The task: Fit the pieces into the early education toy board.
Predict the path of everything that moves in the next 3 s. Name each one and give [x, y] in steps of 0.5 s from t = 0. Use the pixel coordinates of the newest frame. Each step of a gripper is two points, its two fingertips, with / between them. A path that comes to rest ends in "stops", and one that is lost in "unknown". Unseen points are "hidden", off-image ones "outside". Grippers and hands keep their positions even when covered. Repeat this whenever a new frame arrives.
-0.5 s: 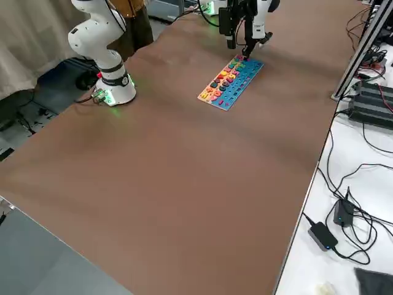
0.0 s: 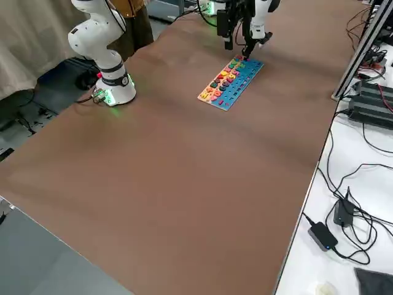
left gripper: [229, 50]/[247, 36] [228, 51]/[246, 37] [227, 51]/[245, 38] [225, 52]/[244, 39] [225, 53]/[243, 39] [224, 54]/[243, 40] [222, 55]/[241, 42]

